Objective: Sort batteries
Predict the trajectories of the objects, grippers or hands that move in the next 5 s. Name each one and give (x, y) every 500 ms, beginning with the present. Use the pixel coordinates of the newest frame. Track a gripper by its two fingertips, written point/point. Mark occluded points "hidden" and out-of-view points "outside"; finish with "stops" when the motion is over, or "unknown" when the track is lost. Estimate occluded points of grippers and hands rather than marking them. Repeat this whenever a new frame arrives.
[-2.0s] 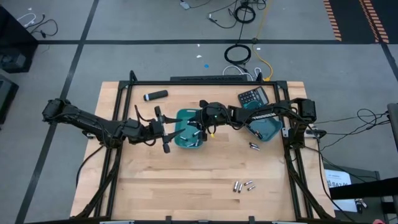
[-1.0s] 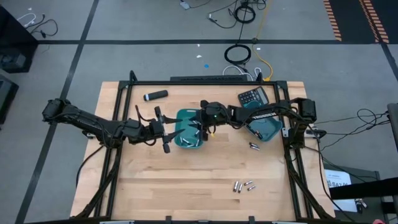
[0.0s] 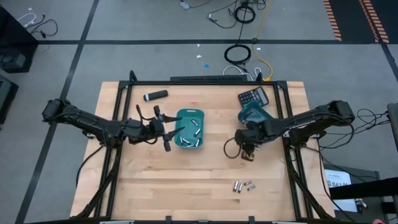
robot's right gripper: (241, 146)/(242, 142) (252, 154)/(252, 148) (256, 153)/(255, 147) (252, 154)/(251, 148) (254, 152)/(254, 147) (251, 148)/(251, 142) (255, 151)/(253, 143) (259, 152)/(255, 143) (256, 150)/(254, 145) (257, 151)/(255, 146) (260, 152)/(258, 146)

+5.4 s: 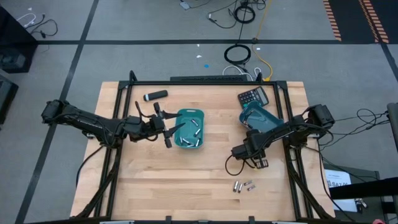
robot's left gripper: (183, 114)/(186, 123) (183, 114)/(186, 123) (186, 118)/(188, 126) (195, 129)/(196, 137) (195, 131)/(197, 140) (196, 126)/(197, 134) (196, 122)/(198, 131) (196, 119)/(198, 128) (196, 120)/(198, 128) (196, 122)/(198, 131) (196, 123)/(198, 131)
robot's right gripper: (258, 152)/(257, 149) (251, 147)/(250, 146) (210, 134)/(210, 133) (194, 123)/(194, 121) (195, 123)/(195, 118) (223, 125)/(224, 120) (246, 143)/(245, 138) (261, 143)/(254, 136) (259, 142)/(251, 135) (258, 143)/(249, 138) (262, 142)/(253, 136)

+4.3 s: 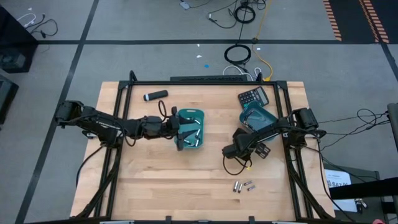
robot's right gripper: (259, 144)/(250, 138) (260, 144)/(251, 138) (262, 143)/(253, 136) (265, 143)/(256, 137) (264, 143)/(256, 138) (257, 145)/(251, 141) (240, 147)/(236, 144) (248, 144)/(243, 139) (255, 144)/(250, 139) (250, 139)/(250, 139) (222, 135)/(222, 135)

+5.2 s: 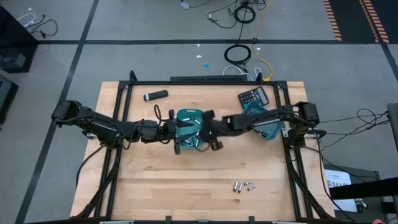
blue plastic bin: (262, 120) (262, 120) (262, 121) (262, 121) (258, 127) (254, 133) stops
robot's left gripper: (194, 124)/(196, 133) (190, 127)/(192, 136) (189, 128)/(190, 137) (189, 128)/(191, 137) (189, 128)/(191, 137) (189, 128)/(191, 137) (189, 128)/(191, 137) (189, 128)/(191, 137) (200, 137)/(201, 146) (202, 139)/(204, 147) (201, 147)/(202, 156)
robot's right gripper: (204, 131)/(204, 130) (193, 127)/(193, 122) (225, 122)/(227, 115) (250, 120)/(252, 112) (253, 132)/(256, 126) (241, 138)/(243, 132) (240, 133)/(242, 126) (234, 157)/(235, 149) (239, 184)/(238, 175) (243, 193)/(239, 184) (237, 190)/(233, 181)

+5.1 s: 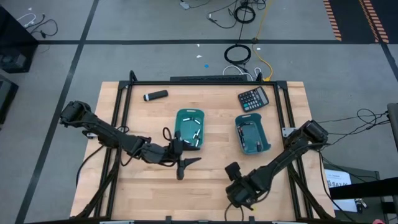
robot's right gripper: (236, 189)/(232, 181) (237, 190)/(231, 183) (235, 189)/(228, 184) (236, 189)/(229, 184) (236, 189)/(229, 184) (237, 189)/(229, 184) (237, 189)/(229, 184) (235, 190)/(228, 185) (234, 184)/(227, 179) (231, 178)/(229, 176) (222, 173)/(222, 172)

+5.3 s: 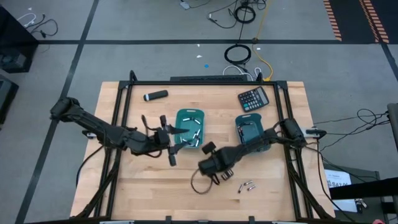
robot's left gripper: (191, 131)/(193, 140) (187, 130)/(189, 139) (184, 129)/(186, 137) (183, 126)/(186, 134) (181, 122)/(184, 128) (181, 118)/(185, 123) (184, 119)/(187, 126) (184, 120)/(187, 127) (184, 122)/(187, 129) (184, 126)/(187, 133) (184, 126)/(187, 133)
robot's right gripper: (214, 162)/(214, 161) (200, 139)/(200, 139) (189, 133)/(188, 128) (190, 132)/(189, 124) (202, 144)/(200, 137) (222, 151)/(221, 144) (241, 170)/(240, 163) (244, 191)/(240, 184) (241, 191)/(237, 185) (239, 186)/(237, 183) (237, 184)/(237, 183)

